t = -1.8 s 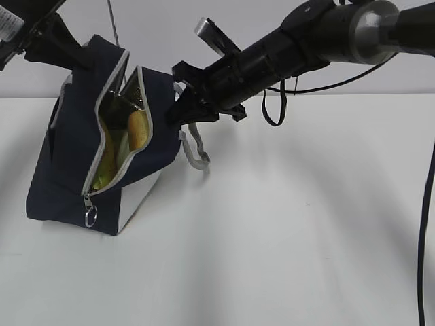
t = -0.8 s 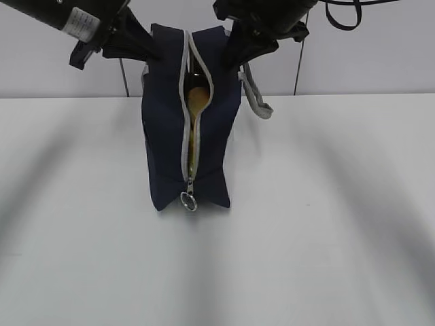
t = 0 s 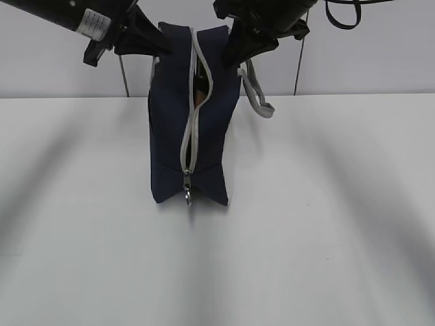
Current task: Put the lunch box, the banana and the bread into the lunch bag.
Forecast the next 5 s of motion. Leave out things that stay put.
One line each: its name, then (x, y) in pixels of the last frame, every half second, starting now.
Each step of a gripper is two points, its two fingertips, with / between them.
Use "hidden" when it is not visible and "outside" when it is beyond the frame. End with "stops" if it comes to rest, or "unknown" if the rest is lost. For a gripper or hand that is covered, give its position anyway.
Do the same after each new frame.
navy lunch bag: (192, 113) (196, 100) (205, 111) (207, 122) (208, 124) (220, 127) stops
golden bread roll: (201, 105) (202, 94) (208, 103) (214, 113) (217, 113) (226, 117) stops
robot's left gripper: (172, 49)/(172, 49) (172, 40)/(172, 40) (174, 51)/(174, 51) (169, 66)/(169, 66) (169, 69)/(169, 69) (154, 66)/(166, 53) (133, 44)/(148, 30) (101, 25)/(119, 12) (118, 41)/(136, 29) (115, 43)/(133, 33) (115, 44)/(132, 34)
robot's right gripper: (226, 62)/(227, 62) (225, 49)/(226, 49) (232, 59)/(232, 59) (236, 76)/(236, 76) (239, 80)/(240, 80) (240, 68)/(260, 67) (253, 10)/(278, 8) (272, 49)/(299, 45) (300, 85)/(327, 78) (331, 148)/(358, 139) (357, 121)/(388, 113)

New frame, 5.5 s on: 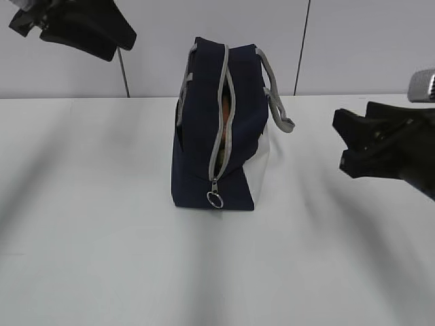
robot's left gripper: (117, 53)/(133, 44) (117, 71)/(133, 63) (117, 70)/(133, 62) (117, 71)/(133, 62) (117, 71)/(133, 62) (117, 71)/(133, 62) (116, 71)/(132, 63) (113, 73)/(129, 66) stops
robot's right gripper: (335, 121)/(363, 113) (265, 196)/(281, 181) (236, 216)/(248, 203) (222, 213)/(232, 201) (213, 209)/(224, 197) (215, 212)/(225, 200) (209, 215)/(218, 205) (212, 209)/(216, 204) (214, 201)/(214, 201) (213, 194)/(213, 194) (212, 182)/(212, 182)

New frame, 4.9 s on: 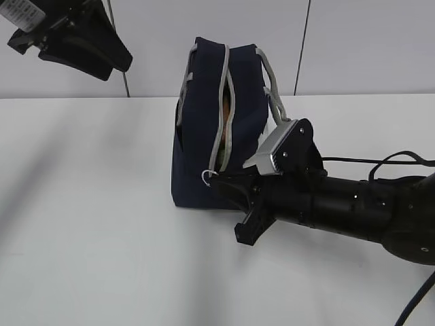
navy lunch bag: (220, 127) (219, 126) (219, 125) (218, 124) (218, 124) (217, 122) (217, 122) (217, 121) (217, 120) (217, 119) (219, 115)
robot's left gripper: (113, 73)/(129, 66) (113, 73)/(129, 65) (113, 73)/(129, 65) (114, 70)/(130, 63) (115, 67)/(130, 61) (115, 66)/(131, 60) (123, 74)/(138, 68) (129, 73)/(143, 68) (132, 70)/(146, 65) (136, 63)/(149, 59) (143, 67)/(155, 63)
robot's right gripper: (212, 184)/(212, 184) (212, 176)/(212, 176) (209, 152)/(209, 152) (207, 138)/(207, 138) (210, 123)/(210, 123) (205, 112)/(205, 112) (208, 105)/(208, 105) (209, 91)/(209, 91) (213, 71)/(213, 71) (221, 58)/(221, 58) (230, 46)/(230, 46)

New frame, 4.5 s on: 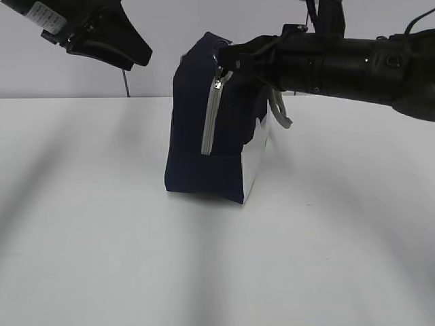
robot's left gripper: (136, 63)/(150, 59) (143, 67)/(155, 63) (151, 86)/(162, 83) (157, 78)/(168, 75) (156, 86)/(167, 84) (162, 91)/(173, 91) (157, 96)/(168, 96) (164, 102)/(180, 100) (171, 96)/(188, 101) (185, 98)/(203, 104) (188, 97)/(200, 100)
robot's right gripper: (222, 58)/(222, 58) (230, 45)/(230, 45) (231, 35)/(231, 35) (234, 41)/(234, 41) (229, 26)/(229, 26) (218, 41)/(218, 41) (218, 45)/(218, 45) stops

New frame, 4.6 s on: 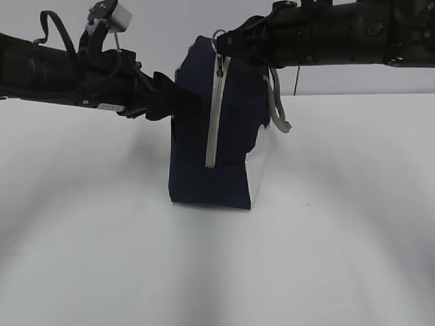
navy lunch bag: (218, 123) (218, 123) (218, 123) (218, 123) (218, 125) (217, 130) (213, 139) (208, 143) (203, 147) (203, 147) (203, 143)
robot's left gripper: (185, 96)/(202, 101) (190, 97)/(199, 99) (194, 98)/(194, 98) (194, 96)/(195, 96) (198, 103)/(198, 103) (199, 117)/(199, 117) (198, 140)/(198, 140) (177, 142)/(177, 142) (172, 147)/(172, 147) (170, 150)/(170, 150) (174, 123)/(181, 125)
robot's right gripper: (220, 45)/(220, 45) (220, 45)/(220, 45) (220, 45)/(220, 45) (220, 32)/(220, 32) (224, 13)/(224, 13) (215, 11)/(215, 11) (207, 20)/(207, 20) (200, 32)/(200, 32) (207, 40)/(207, 40) (209, 53)/(209, 53) (203, 36)/(203, 36)

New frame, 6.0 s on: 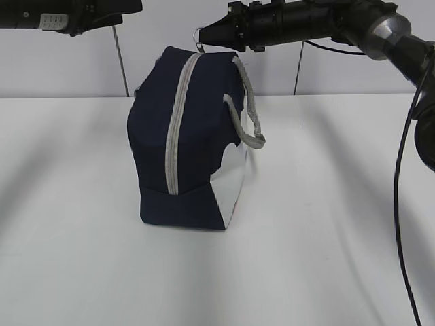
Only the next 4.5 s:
robot's left gripper: (124, 12)/(139, 1) (159, 42)/(174, 30) (169, 58)/(184, 48) (174, 56)/(178, 54) (176, 56)/(177, 55) (178, 51)/(179, 51) (180, 49)/(181, 49) (180, 49)/(181, 49) (178, 49)/(186, 45) (170, 42)/(191, 32)
robot's right gripper: (204, 36)/(204, 36) (204, 36)/(204, 36) (204, 36)/(204, 36) (204, 35)/(204, 35) (208, 31)/(208, 31) (214, 44)/(214, 44) (222, 69)/(222, 69) (223, 83)/(223, 83) (224, 81)/(226, 84) (225, 65)/(231, 70)

